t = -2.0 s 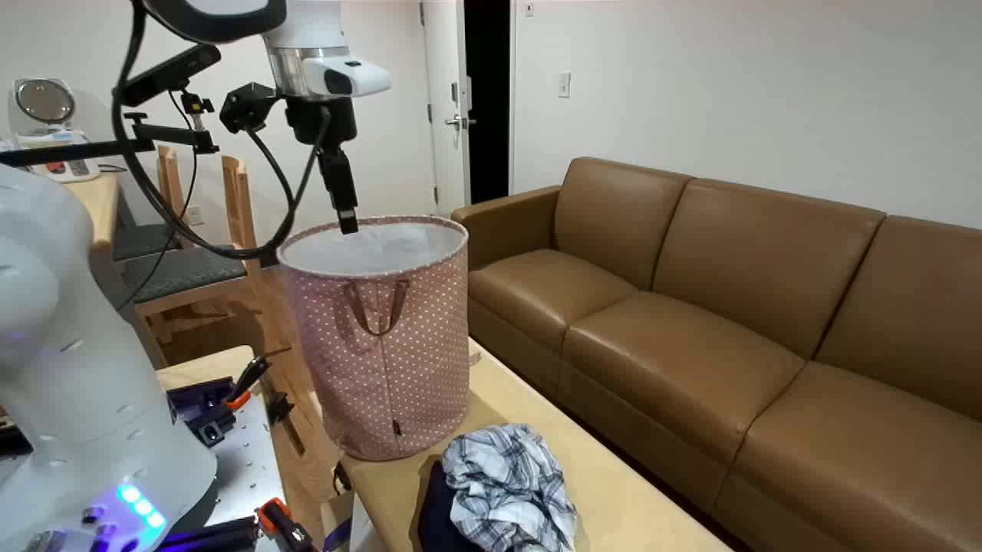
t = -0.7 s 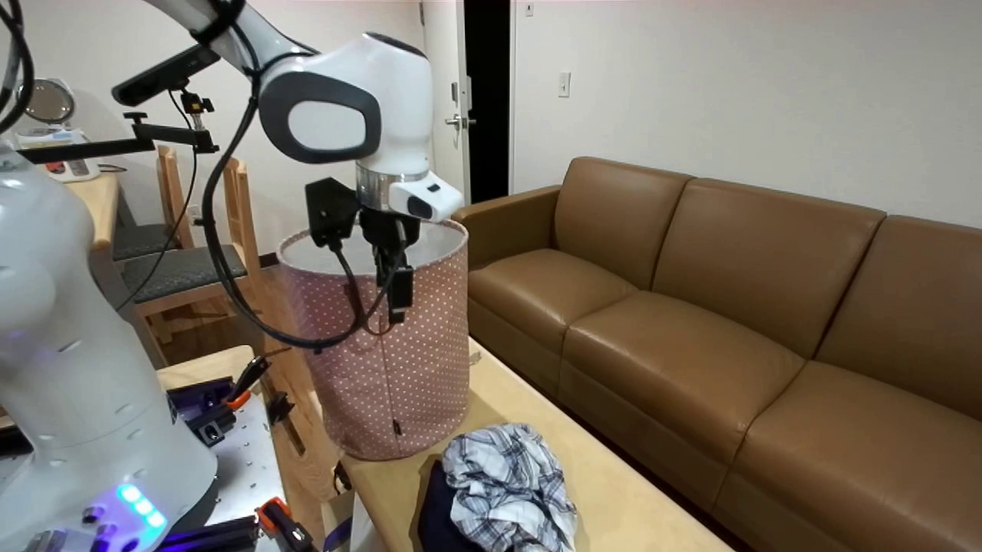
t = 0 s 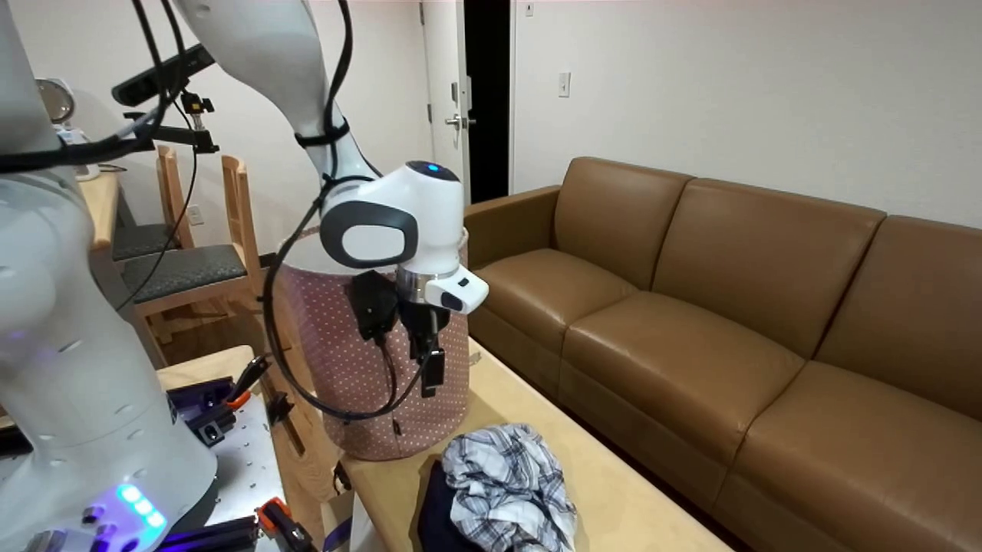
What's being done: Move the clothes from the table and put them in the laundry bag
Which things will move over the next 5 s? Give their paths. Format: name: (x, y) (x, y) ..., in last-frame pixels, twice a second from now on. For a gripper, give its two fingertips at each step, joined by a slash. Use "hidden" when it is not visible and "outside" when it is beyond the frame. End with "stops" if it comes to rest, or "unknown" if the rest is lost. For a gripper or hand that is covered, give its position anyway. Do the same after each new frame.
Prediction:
gripper: (427, 395)/(416, 360) (429, 399)/(418, 365) (429, 427)/(416, 393) (443, 456)/(430, 422) (455, 476)/(443, 439) (466, 497)/(456, 457) (459, 489)/(450, 450) (474, 481)/(463, 443) (482, 495)/(470, 457) (481, 507)/(472, 479) (475, 500)/(472, 489)

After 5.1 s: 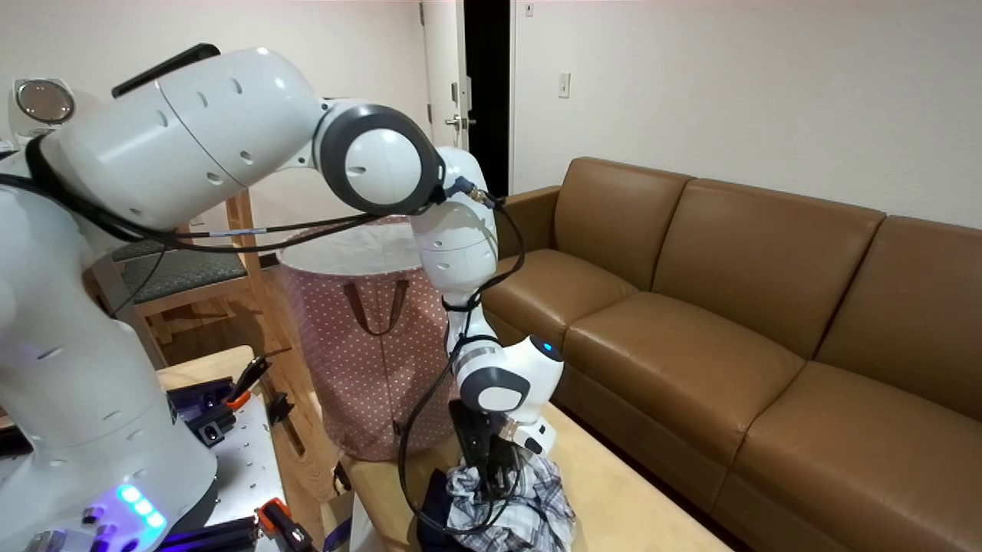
white and gray plaid shirt: (511, 498) (504, 498) (497, 497) (492, 494) (471, 476) (474, 460) (495, 397) (516, 361) (536, 325) (524, 287) (499, 247)
gripper: (474, 499)/(471, 489) (467, 499)/(464, 490) (460, 490)/(458, 480) (458, 493)/(456, 483) (438, 452)/(435, 442) (446, 443)/(443, 434) (466, 371)/(463, 363) (482, 355)/(478, 347) (511, 293)/(505, 287) (515, 262)/(509, 256) (495, 184)/(488, 183)

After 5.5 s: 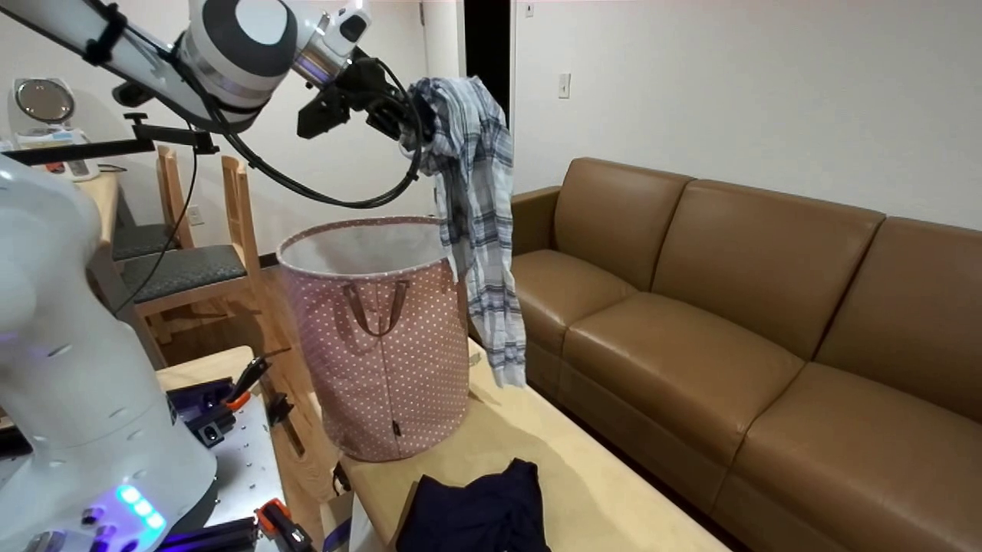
white and gray plaid shirt: (473, 204) (453, 212) (433, 221) (436, 240) (454, 262) (464, 270) (468, 282) (478, 299) (490, 328) stops
gripper: (438, 142)/(431, 144) (428, 133)/(421, 136) (365, 133)/(358, 137) (383, 202)/(375, 203) (430, 218)/(423, 217) (448, 242)/(441, 239) (450, 266)/(432, 257) (464, 220)/(435, 212) (466, 205)/(438, 197) (468, 277)/(441, 264) (467, 298)/(439, 284)

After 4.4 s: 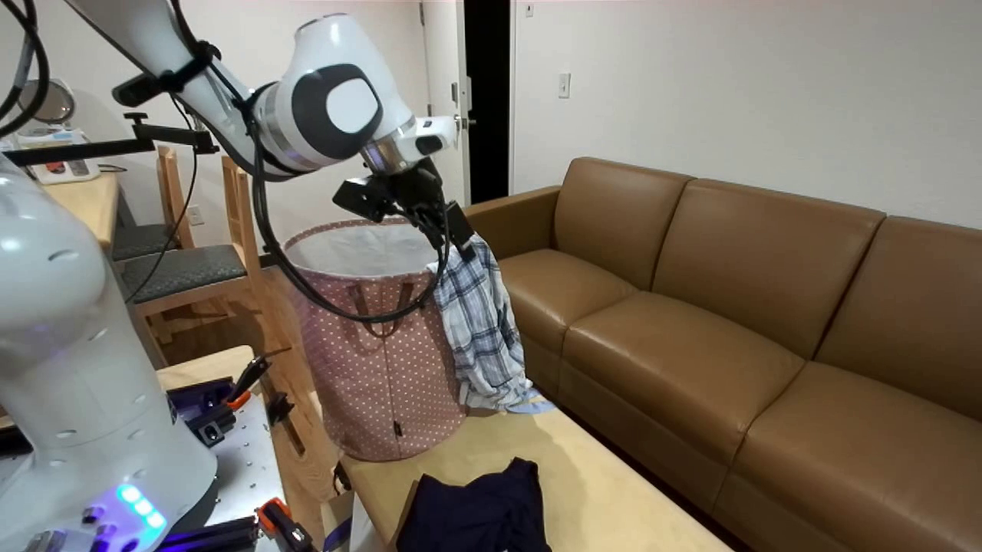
gripper: (469, 259)/(442, 248) (467, 297)/(439, 283) (454, 346)/(435, 322) (434, 379)/(425, 344) (429, 406)/(425, 366) (434, 410)/(431, 369) (437, 429)/(428, 390) (446, 435)/(431, 399) (457, 492)/(431, 458) (465, 512)/(437, 479) (484, 499)/(456, 469)

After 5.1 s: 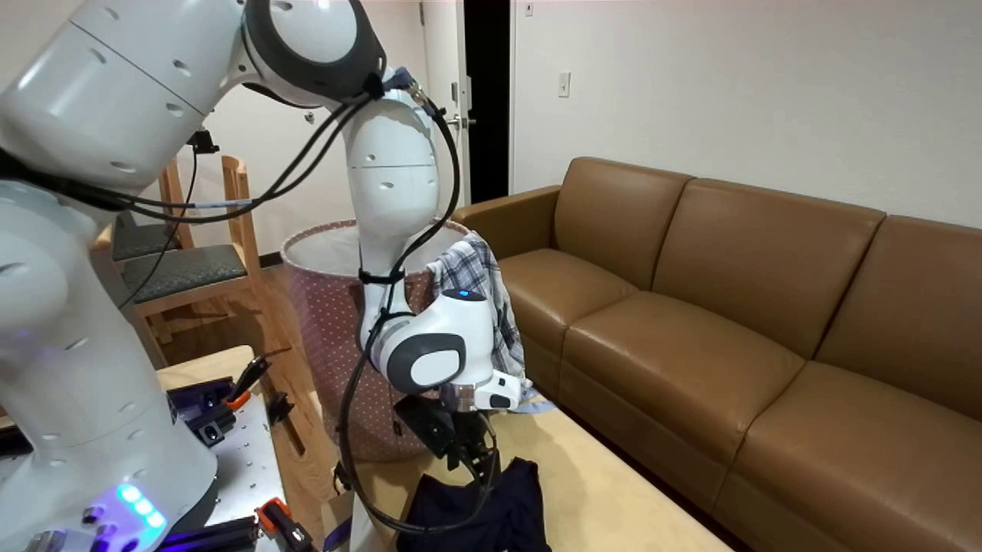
gripper: (482, 500)/(454, 470) (478, 512)/(451, 483) (488, 502)/(461, 474) (496, 502)/(472, 479) (496, 503)/(486, 493) (491, 503)/(489, 500) (493, 513)/(477, 498) (507, 521)/(478, 495) (514, 526)/(485, 501) (511, 524)/(493, 509) (505, 519)/(501, 515)

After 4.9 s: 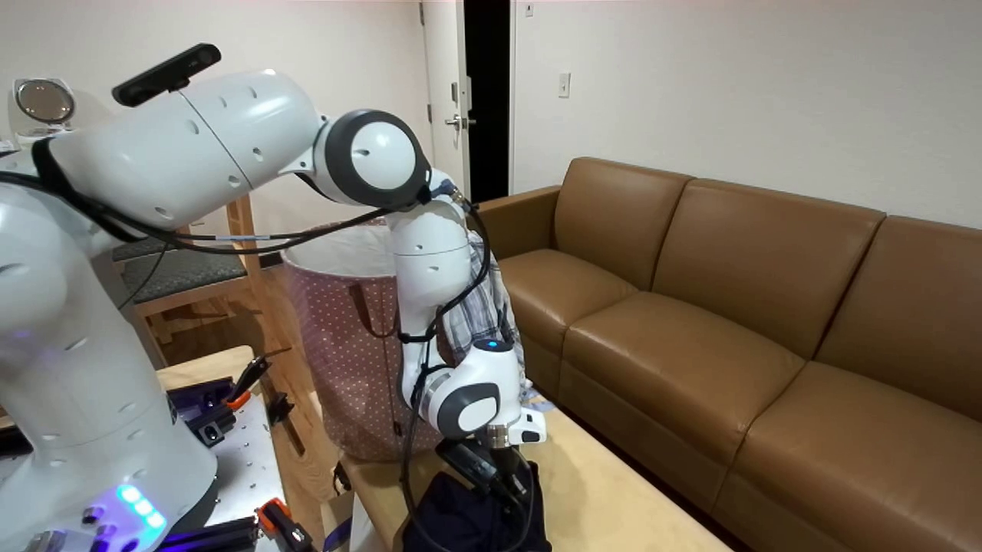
dark navy garment: (477, 512) (477, 512) (475, 510) (474, 508) (503, 475) (503, 448) (529, 383) (505, 365) (481, 348) (456, 318) (460, 310)
gripper: (506, 520)/(499, 514) (502, 512)/(498, 509) (481, 495)/(477, 492) (476, 492)/(472, 488) (510, 435)/(506, 433) (511, 402)/(507, 400) (539, 335)/(535, 333) (545, 293)/(540, 291) (521, 299)/(516, 297) (463, 252)/(459, 250) (455, 234)/(451, 232)

